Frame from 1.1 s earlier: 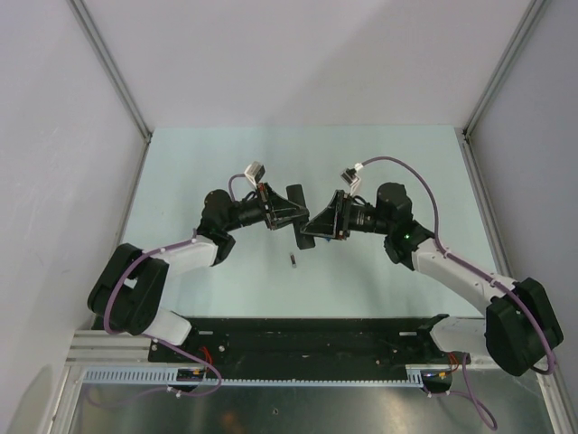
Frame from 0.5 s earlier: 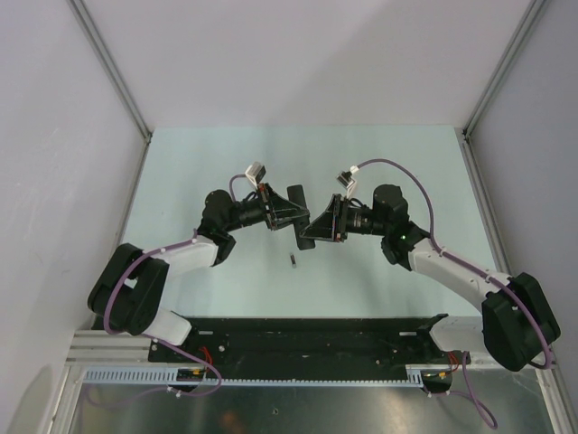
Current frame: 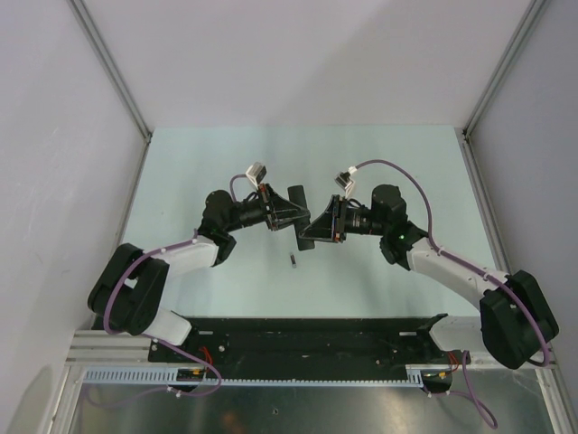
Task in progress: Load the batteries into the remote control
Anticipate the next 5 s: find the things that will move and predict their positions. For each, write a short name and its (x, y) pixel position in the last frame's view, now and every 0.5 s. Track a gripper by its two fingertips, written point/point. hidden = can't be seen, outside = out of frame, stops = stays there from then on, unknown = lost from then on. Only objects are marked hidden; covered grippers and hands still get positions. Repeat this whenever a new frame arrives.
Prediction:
black remote control: (301, 218) (302, 218) (304, 223) (306, 228) (305, 228) (305, 225) (297, 221) (278, 189) (252, 220) (254, 225) (255, 225)
robot's left gripper: (310, 212)/(310, 212) (311, 213)/(311, 212) (314, 219)/(314, 218) (317, 224)/(317, 223) (316, 224)/(316, 224) (315, 222)/(315, 221) (311, 227)/(311, 227) (281, 184)/(282, 183) (248, 219)/(249, 219) (243, 216)/(266, 218) (210, 199)/(239, 191)
robot's right gripper: (299, 235)/(300, 235) (300, 235)/(301, 236) (303, 239)/(304, 240) (306, 243)/(306, 244) (306, 243)/(306, 244) (305, 239)/(305, 240) (318, 207)/(323, 211) (340, 230)/(357, 231) (354, 229)/(373, 230) stops

